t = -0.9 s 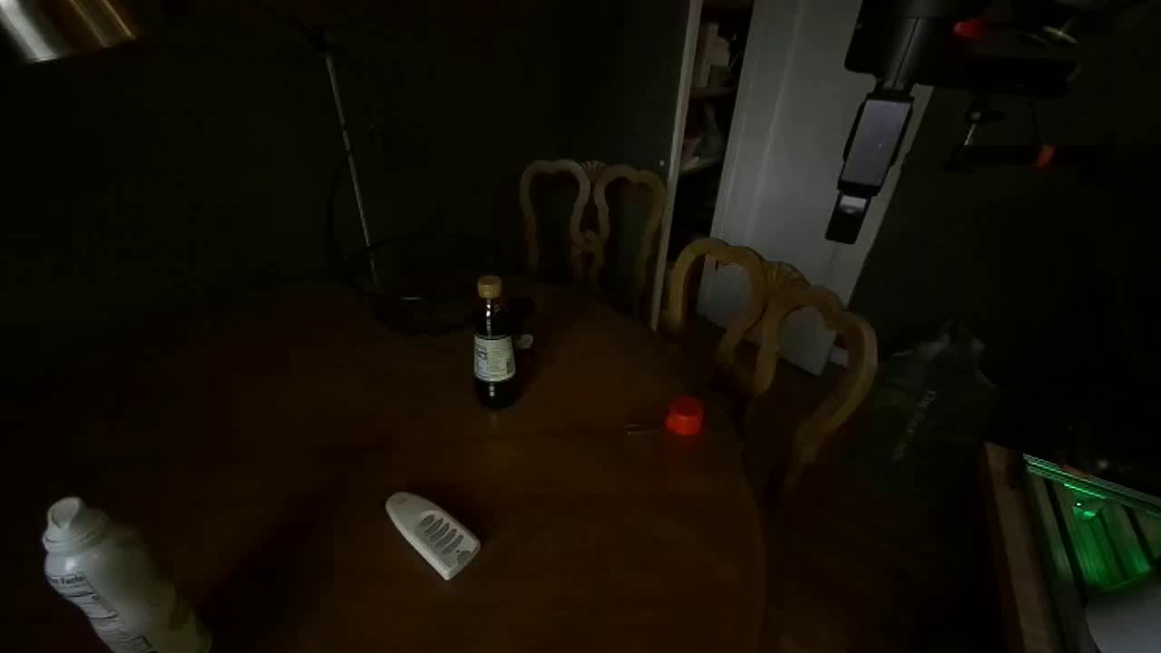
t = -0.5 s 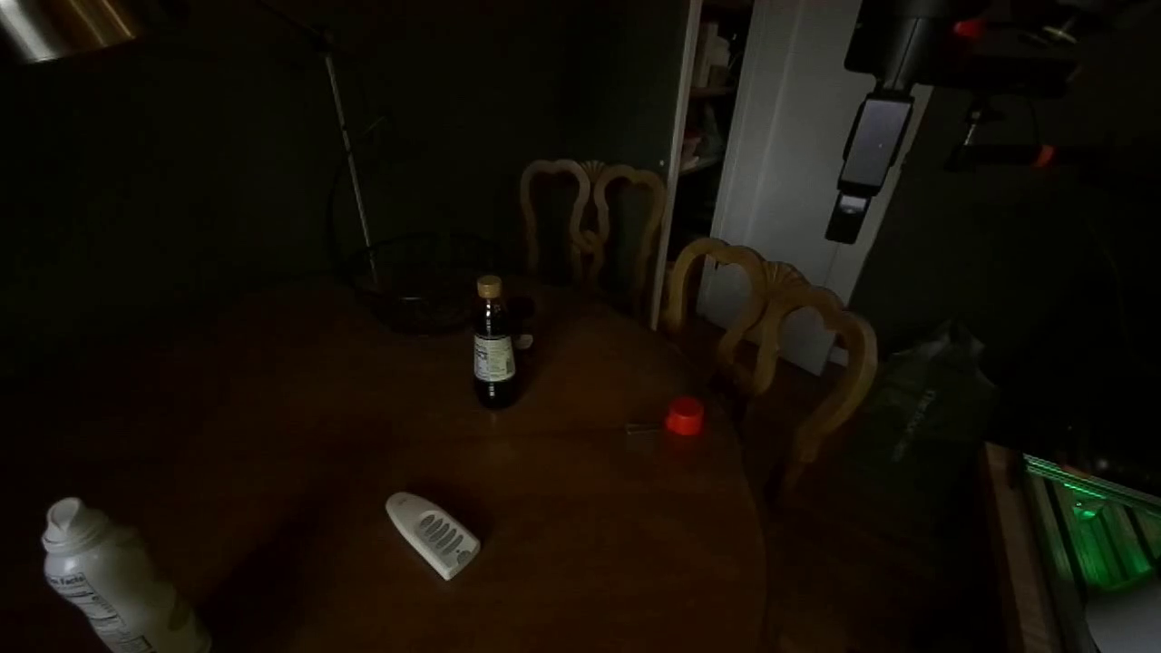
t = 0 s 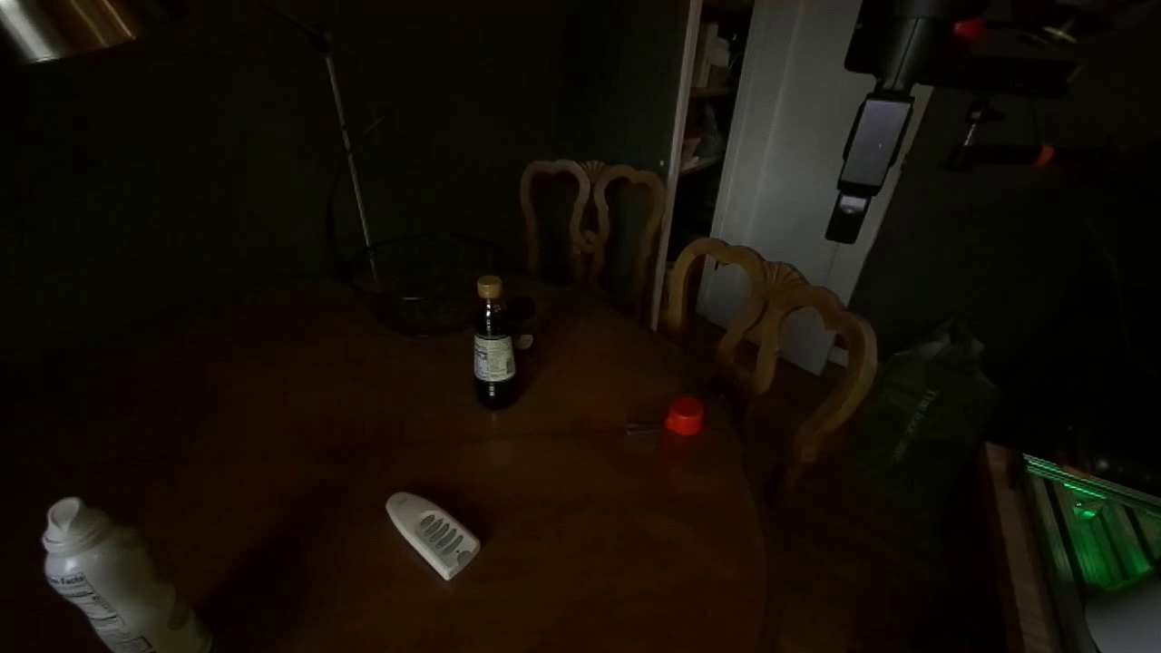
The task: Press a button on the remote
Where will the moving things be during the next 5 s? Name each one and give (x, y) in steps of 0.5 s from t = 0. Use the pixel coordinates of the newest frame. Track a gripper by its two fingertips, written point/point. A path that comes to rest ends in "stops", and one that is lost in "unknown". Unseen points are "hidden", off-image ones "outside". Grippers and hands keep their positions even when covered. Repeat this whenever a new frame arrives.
gripper: (848, 212)/(839, 240) (848, 211)/(839, 240) (749, 193)/(751, 224) (610, 259)/(616, 292) (526, 344)/(529, 364) (482, 400)/(482, 401) (476, 407)/(476, 408) (467, 476)/(467, 477) (469, 496)/(470, 496) (456, 514)/(456, 514) (443, 510)/(443, 511)

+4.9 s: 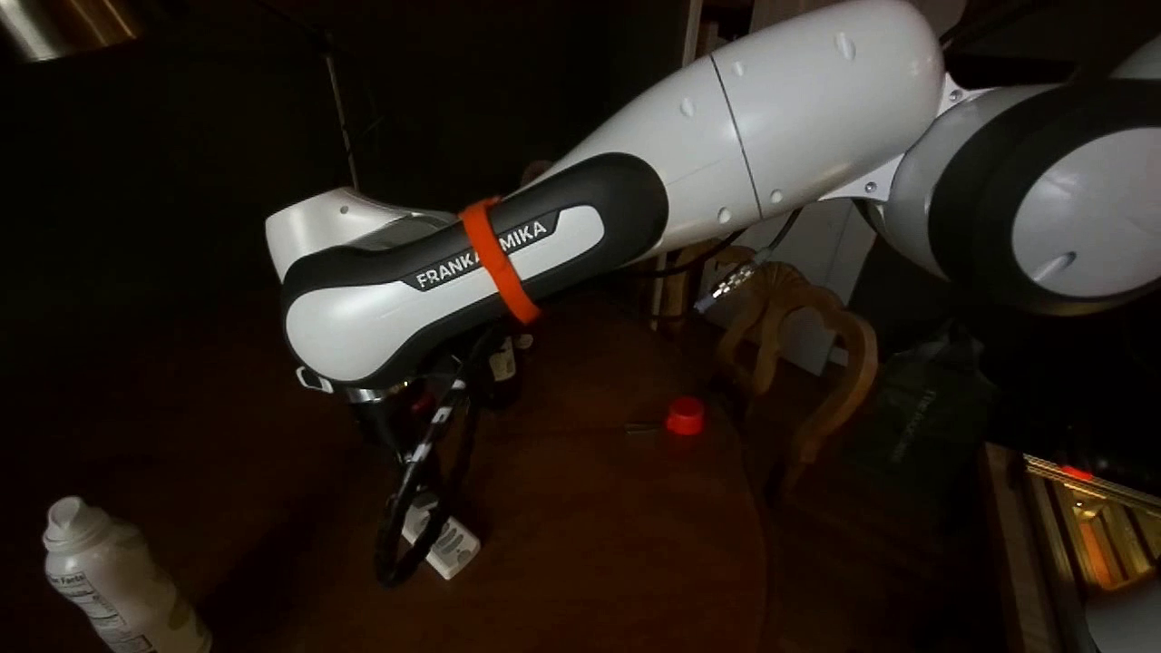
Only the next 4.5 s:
white remote control: (434, 535) (434, 535) (434, 535) (434, 535) (460, 538) (482, 523) (493, 504) stops
gripper: (444, 511)/(444, 511) (445, 517)/(445, 517) (444, 516)/(444, 516) (445, 514)/(445, 514) (463, 522)/(463, 522) (499, 501)/(499, 501) (501, 482)/(501, 482) (454, 435)/(455, 441) (410, 397)/(413, 427) (378, 378)/(358, 423)

